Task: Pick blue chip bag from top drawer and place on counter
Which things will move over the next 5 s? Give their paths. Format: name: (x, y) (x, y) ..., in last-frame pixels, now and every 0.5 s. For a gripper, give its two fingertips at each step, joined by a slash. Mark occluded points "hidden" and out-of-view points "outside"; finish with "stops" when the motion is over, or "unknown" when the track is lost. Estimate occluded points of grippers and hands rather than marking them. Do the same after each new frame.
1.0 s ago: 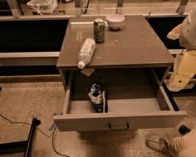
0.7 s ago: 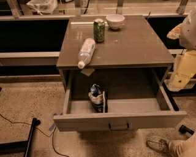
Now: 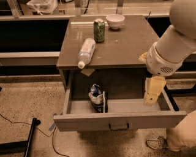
blue chip bag: (98, 99) (98, 99) (98, 99) (98, 99) (98, 99) (98, 99) (98, 99) (97, 99) (93, 98) (90, 98) (93, 91)
robot gripper: (139, 59)/(148, 105) (133, 60)/(147, 104) (121, 64)/(145, 102) (115, 66)/(144, 100) (111, 68)/(140, 101) (100, 77)/(129, 105) (90, 81)/(119, 106) (85, 87)/(111, 107) (84, 98)/(102, 108) (89, 101)/(97, 106) (97, 95)/(101, 100)

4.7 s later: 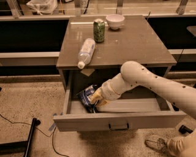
blue chip bag: (89, 98) (95, 87) (108, 74) (119, 60) (120, 45) (115, 40) (113, 41) (116, 41) (118, 40) stops
robot gripper: (91, 102)/(96, 106) (100, 91)/(103, 97) (113, 80)/(116, 86) (123, 66)/(126, 72) (123, 49)/(126, 55) (115, 41)/(119, 48) (112, 39)/(116, 46) (115, 36)/(120, 48) (115, 28)/(127, 54) (116, 20)/(133, 56) (122, 13)/(140, 52)

